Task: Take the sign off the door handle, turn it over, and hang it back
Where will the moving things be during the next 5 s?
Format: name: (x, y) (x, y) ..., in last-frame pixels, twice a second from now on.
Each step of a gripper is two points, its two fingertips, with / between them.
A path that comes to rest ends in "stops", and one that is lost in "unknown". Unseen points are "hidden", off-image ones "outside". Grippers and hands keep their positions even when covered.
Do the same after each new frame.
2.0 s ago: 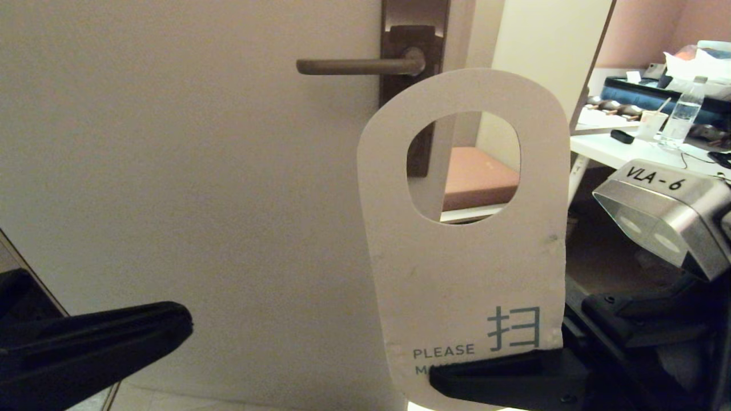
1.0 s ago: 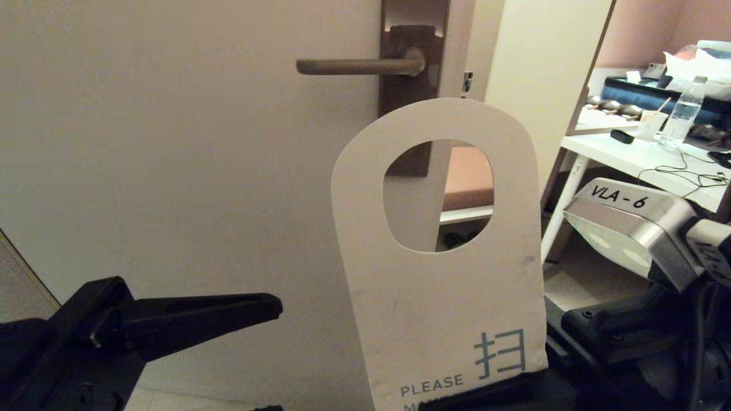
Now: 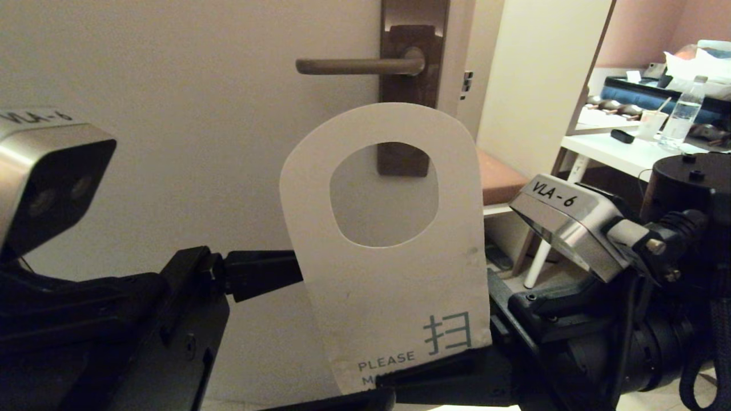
two-sided door hanger sign: (389, 271) (374, 257) (365, 244) (362, 227) (360, 208) (359, 199) (354, 199) (348, 203) stops
robot's left gripper: (340, 261)/(393, 392) (361, 248)/(429, 364) (360, 242)/(429, 351) (358, 236)/(428, 330) (356, 238)/(426, 332) (357, 228)/(429, 322) (362, 229)/(436, 322) (365, 233)/(435, 324) (386, 259)/(399, 276) (396, 270)/(398, 273) (396, 271)/(398, 274)
robot's right gripper: (372, 381)/(372, 376) (355, 361)/(355, 356) (350, 350)/(350, 346) (346, 344)/(346, 340) (339, 323)/(339, 319) (337, 318)/(337, 314) (333, 325)/(333, 321) (328, 333)/(328, 328) stops

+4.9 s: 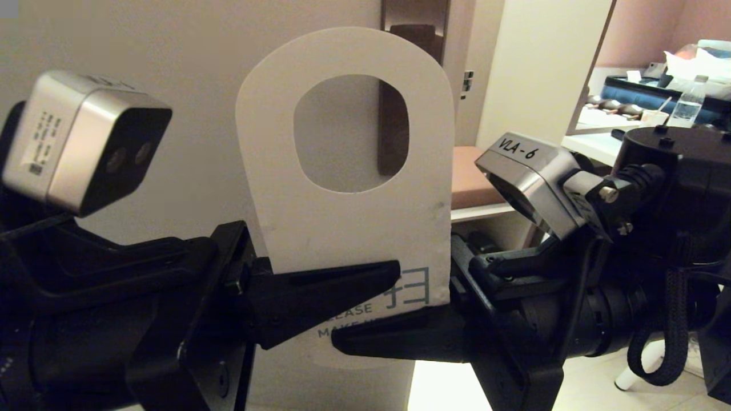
two-sided door hanger sign: (348, 204) (346, 208) (343, 207) (340, 207) (337, 206) (331, 205) (316, 206) (274, 214) (230, 227) (196, 242) (199, 266)
robot's left gripper: (396, 271)/(398, 274) (395, 272)/(398, 275) (391, 273)/(393, 276) (390, 274)/(392, 277) (390, 274)/(392, 277) (389, 273)/(391, 276) (379, 272)/(381, 275) (346, 299)/(348, 303) (300, 329)/(300, 334) (295, 338)/(295, 343) (292, 342)/(292, 347)
robot's right gripper: (326, 334)/(326, 330) (323, 372)/(329, 302) outside/(336, 282) outside/(373, 289) outside/(448, 296) outside/(499, 327) (542, 349)/(537, 332) (610, 263)/(611, 262) (700, 334)/(701, 333) outside outside

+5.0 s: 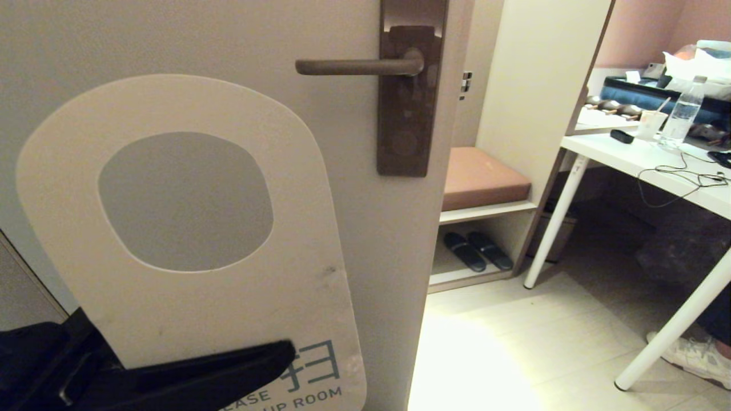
two-sided door hanger sign: (199, 266) (194, 234) (195, 217) (199, 185) (211, 170) (225, 143) (229, 133) (228, 132) (227, 132) (230, 131) (236, 129)
robot's left gripper: (292, 342)/(292, 347) (272, 291)/(272, 294) (254, 256)/(254, 257) (239, 213)/(241, 213) (241, 196)/(242, 197) (246, 168)/(248, 169) (246, 156)/(248, 156) (237, 142)/(239, 143) (239, 151)/(241, 152) (238, 156)/(240, 156) (250, 153)/(252, 153)

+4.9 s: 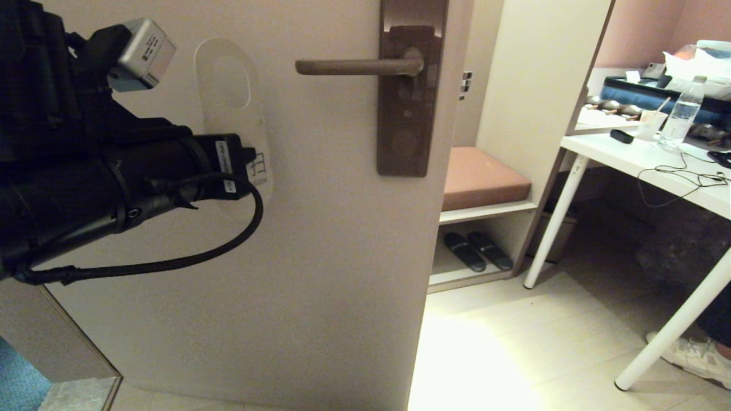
two-sided door hanger sign: (234, 130) (250, 123) (269, 121) (280, 118) (291, 116) (304, 118) (317, 121) (329, 124) (347, 124) (360, 121) (372, 118)
robot's left gripper: (247, 153)/(249, 153) (260, 145)/(263, 145) (280, 144)/(282, 144) (293, 140)/(295, 140) (301, 138)/(304, 138) (317, 139)/(319, 140) (327, 143)/(329, 143) (342, 150)/(345, 150) (353, 147)/(356, 147) (367, 139)/(369, 139) (378, 142)/(380, 143)

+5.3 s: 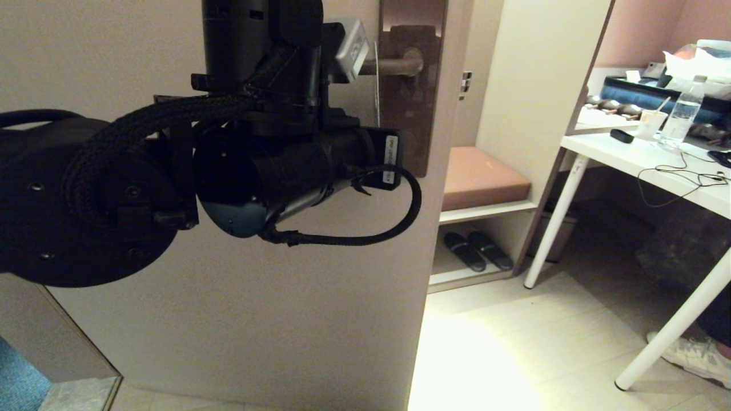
two-sided door hanger sign: (376, 123) (376, 123) (374, 123) (377, 123) (378, 123) (378, 123) (383, 123) (407, 121) stops
robot's left gripper: (364, 142)/(395, 146) (356, 131)/(420, 138) (325, 135)/(403, 144) (246, 158)/(315, 165) (282, 143)/(286, 143) (320, 141)/(321, 141) (363, 133)/(364, 134) (409, 133)/(411, 133) (420, 126)/(422, 126) (431, 117)/(433, 118) (433, 121)/(435, 122)

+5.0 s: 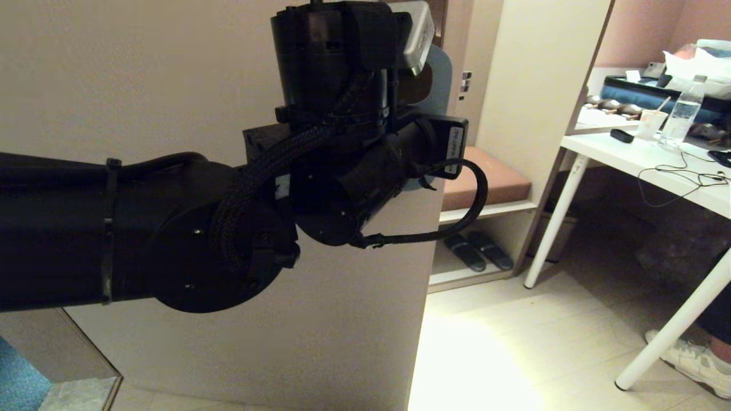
robot's left gripper: (433, 121)/(435, 122) (423, 113)/(425, 113) (325, 119)/(327, 119) (195, 130)/(197, 130) (99, 222)/(101, 222) (30, 326)/(32, 326) outside outside stops

